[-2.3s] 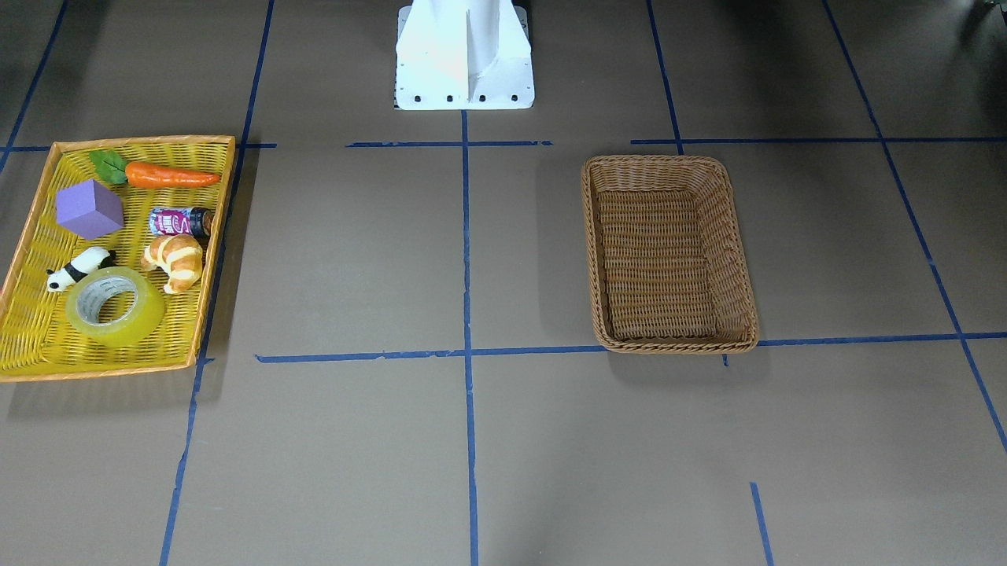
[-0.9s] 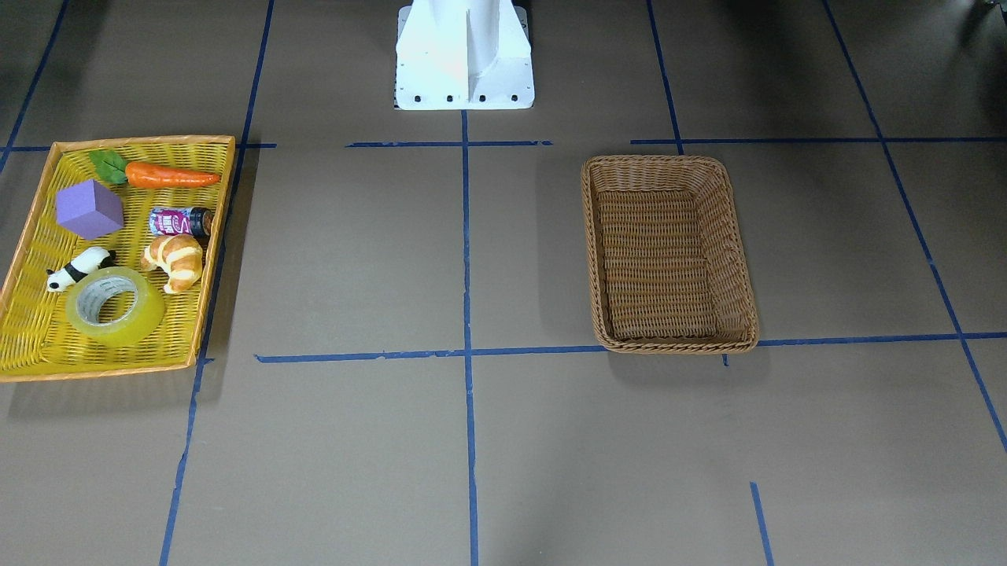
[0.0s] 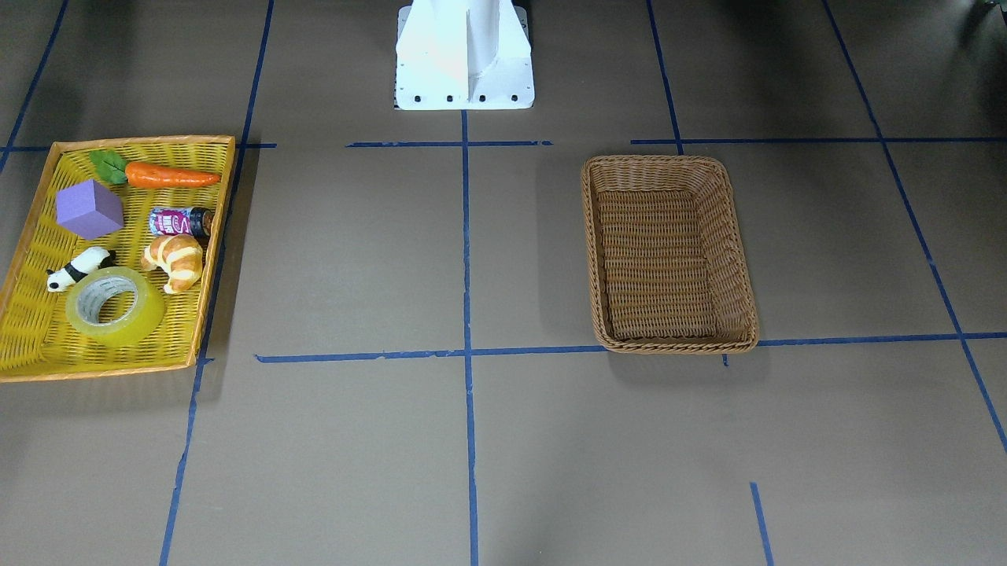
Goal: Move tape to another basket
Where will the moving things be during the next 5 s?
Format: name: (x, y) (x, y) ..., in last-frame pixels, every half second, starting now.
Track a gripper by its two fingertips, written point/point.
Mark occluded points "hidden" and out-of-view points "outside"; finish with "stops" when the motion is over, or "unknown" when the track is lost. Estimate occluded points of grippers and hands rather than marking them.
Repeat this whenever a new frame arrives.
yellow tape roll: (115, 307) (115, 307) (115, 307) (115, 307) (115, 307) (113, 308) (101, 315) (124, 303) (162, 283) (199, 262) (256, 216)
robot's left gripper: outside outside outside outside outside outside outside outside outside outside/(970, 243) (877, 262)/(834, 262)
robot's right gripper: outside (4, 285)/outside (78, 301)/(10, 315) (105, 307)/(40, 321) (114, 314)/(52, 328) (103, 318)/(70, 325) (87, 323)/(72, 326) (64, 313)/(50, 317) (87, 294)/(74, 298) (172, 273)/(161, 277) (292, 244)/(282, 247)

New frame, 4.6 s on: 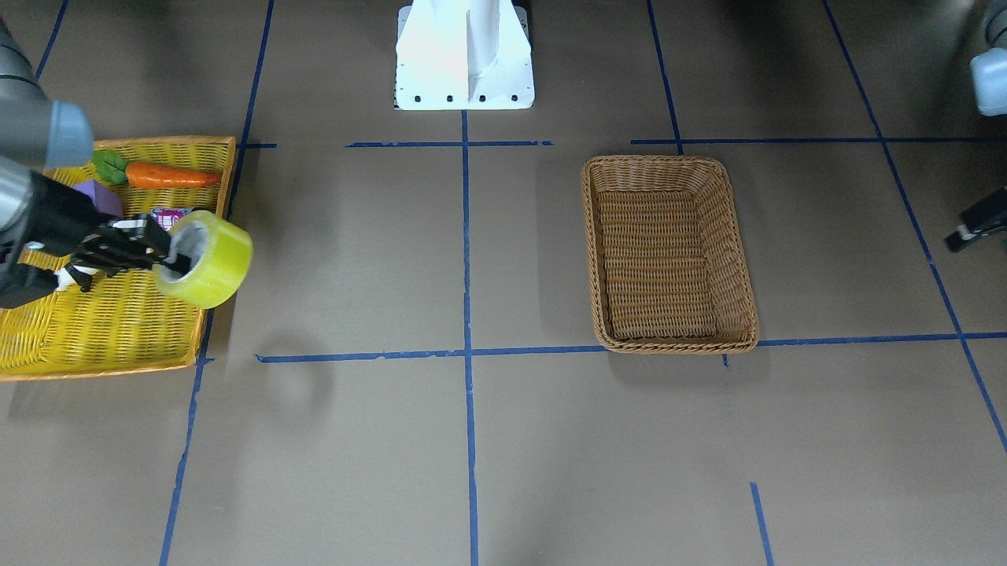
yellow tape roll: (205, 259) (264, 209) (323, 159) (381, 108) (425, 51) (446, 32) (457, 29) (468, 27) (470, 25) (473, 24) (482, 20)
robot's left gripper: (1003, 250)/(951, 247) (856, 261)/(815, 262) (725, 209)/(690, 208) (630, 134)/(605, 120) (584, 81)/(575, 59) (545, 40)/(536, 14) (508, 21)/outside (494, 15)/outside (480, 6)/outside (472, 1)/outside outside
robot's right gripper: (191, 269)/(180, 272) (303, 238)/(294, 242) (349, 186)/(342, 191) (385, 127)/(380, 136) (434, 61)/(430, 71) (455, 43)/(452, 53) (467, 37)/(463, 47) (474, 33)/(471, 43) (477, 32)/(473, 42) (479, 30)/(475, 41) (480, 19)/(469, 47)

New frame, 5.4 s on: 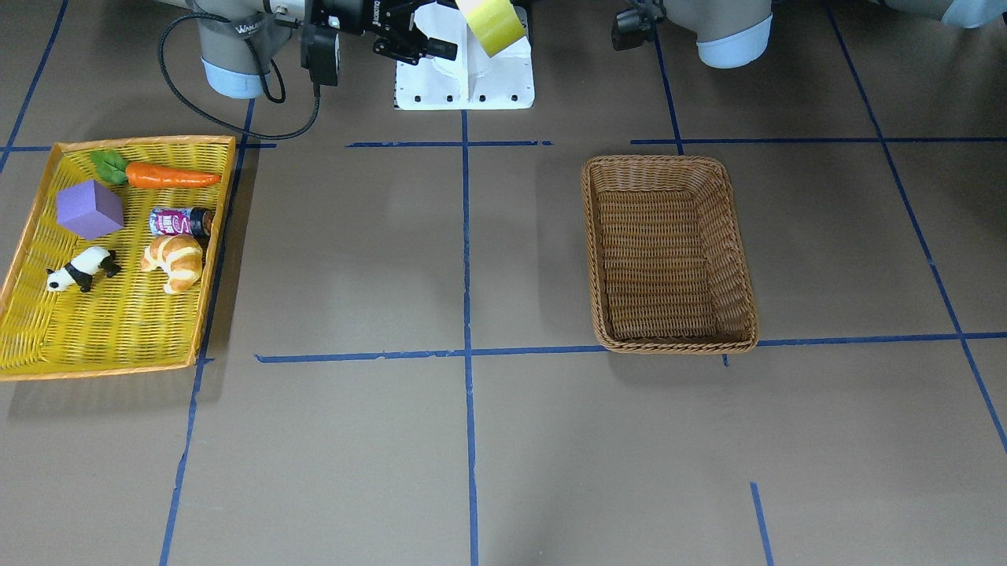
yellow tape roll: (491, 17) (528, 38) (564, 59) (603, 97) (642, 157) (676, 212) (670, 233) (663, 254) (661, 263) stops
robot's left gripper: outside outside (538, 30)/(534, 24) (575, 107)/(568, 105) (613, 166)/(602, 166) (646, 217)/(634, 218) (645, 235)/(632, 237) (667, 232)/(631, 238) (770, 231)/(710, 234) (942, 245)/(878, 241) outside/(993, 227)
robot's right gripper: (475, 8)/(460, 52) (474, 5)/(460, 51) (465, 16)/(450, 62) (430, 100)/(396, 134) (363, 190)/(312, 205) (239, 255)/(173, 267) (55, 295)/outside outside outside outside outside

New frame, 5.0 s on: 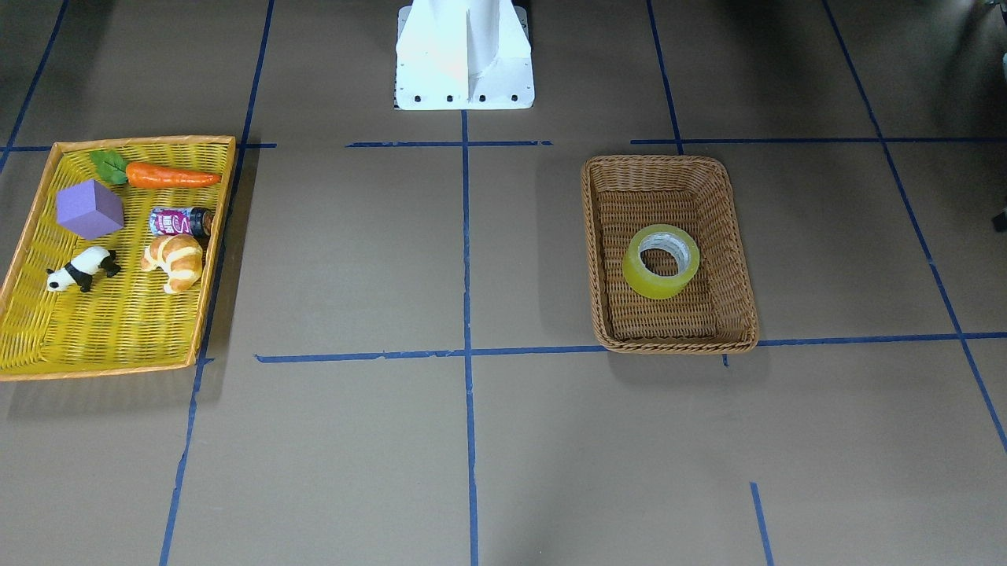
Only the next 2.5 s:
robot's left gripper: outside/(993, 227) outside outside stops

